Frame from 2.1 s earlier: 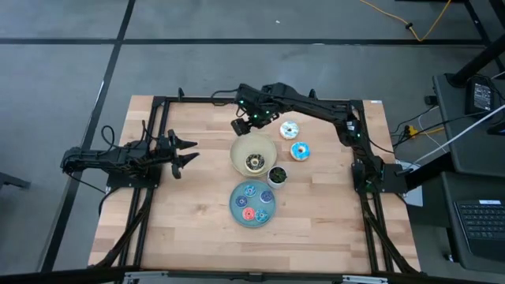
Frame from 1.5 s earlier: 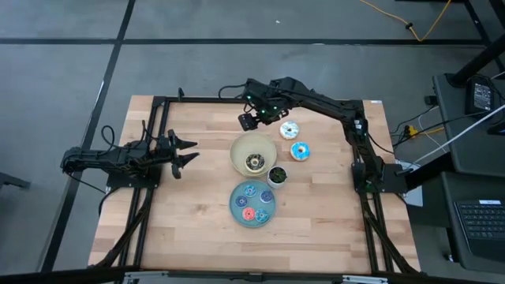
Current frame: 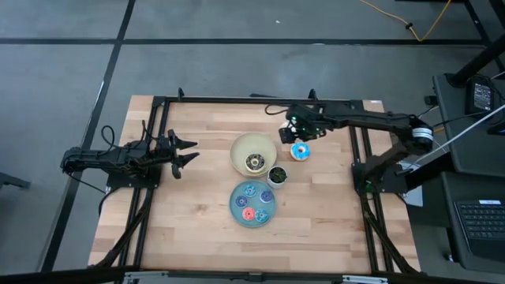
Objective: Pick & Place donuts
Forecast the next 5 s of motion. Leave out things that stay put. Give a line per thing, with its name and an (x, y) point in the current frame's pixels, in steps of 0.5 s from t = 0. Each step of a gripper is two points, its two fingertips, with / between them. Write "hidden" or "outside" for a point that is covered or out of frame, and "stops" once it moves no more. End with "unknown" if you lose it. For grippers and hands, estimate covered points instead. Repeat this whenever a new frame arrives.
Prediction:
blue frosted donut: (300, 151) (300, 151) (300, 151) (300, 150) (300, 148) (301, 147) (301, 143) (297, 131) (283, 122) (265, 121) (253, 132)
robot's right gripper: (286, 140)/(299, 138) (298, 147)/(310, 145) (303, 150)/(315, 148) (304, 151)/(315, 148) (307, 150)/(312, 148) (309, 148)/(310, 148) (307, 142)/(308, 141) (304, 130)/(305, 129) (290, 119)/(291, 118) (271, 118)/(272, 116) (259, 128)/(260, 127)

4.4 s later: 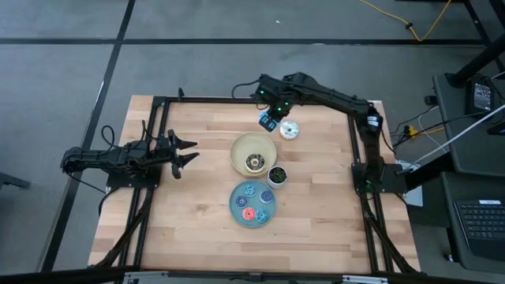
blue frosted donut: (268, 119) (254, 130) (248, 137) (245, 143) (243, 147) stops
robot's right gripper: (275, 117)/(276, 116) (260, 126)/(261, 125) (252, 133)/(253, 132) (248, 142)/(249, 140) (246, 146)/(246, 144) (244, 149)/(246, 145) (243, 151)/(247, 141) (242, 143)/(247, 134) (244, 129)/(253, 123) (243, 117)/(253, 111) (268, 118)/(278, 114)

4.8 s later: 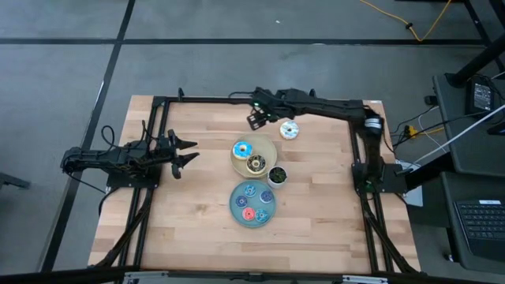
white frosted donut: (290, 130) (290, 130) (290, 130) (290, 130) (290, 130) (290, 130) (289, 129) (287, 125) (285, 122) (284, 119) (279, 121)
robot's right gripper: (258, 118)/(268, 113) (279, 118)/(290, 115) (287, 123)/(297, 120) (290, 125)/(300, 123) (293, 127)/(303, 125) (292, 130)/(301, 127) (294, 129)/(298, 128) (291, 122)/(294, 121) (289, 118)/(292, 117) (288, 116)/(292, 114) (280, 117)/(283, 114)

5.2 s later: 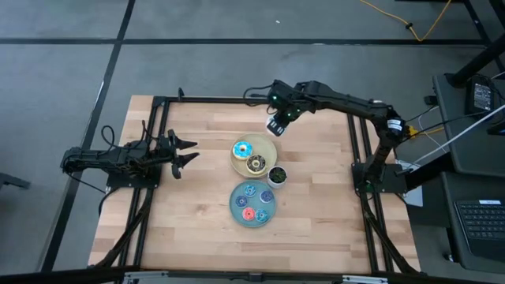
white frosted donut: (275, 124) (267, 135) (258, 139) (257, 141) (257, 143) (260, 145) stops
robot's right gripper: (279, 120)/(281, 117) (269, 132)/(270, 129) (259, 134)/(261, 132) (257, 138)/(259, 135) (258, 139)/(260, 137) (262, 143)/(263, 141) (262, 139)/(264, 137) (264, 143)/(265, 141) (262, 144)/(265, 140) (261, 143)/(267, 134) (251, 126)/(258, 118)

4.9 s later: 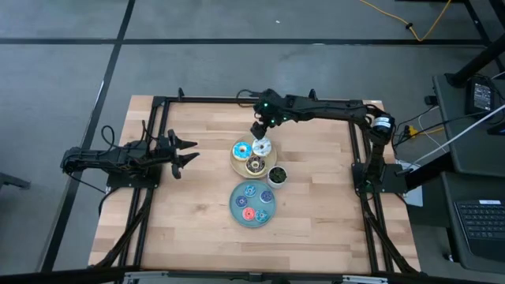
robot's right gripper: (253, 130)/(260, 122) (248, 111)/(257, 104) (237, 95)/(247, 88) (239, 102)/(248, 93) (252, 105)/(260, 95) (273, 115)/(280, 105) (291, 123)/(299, 113) (307, 124)/(315, 115) (312, 128)/(321, 119) (315, 129)/(324, 121) (322, 124)/(331, 115)

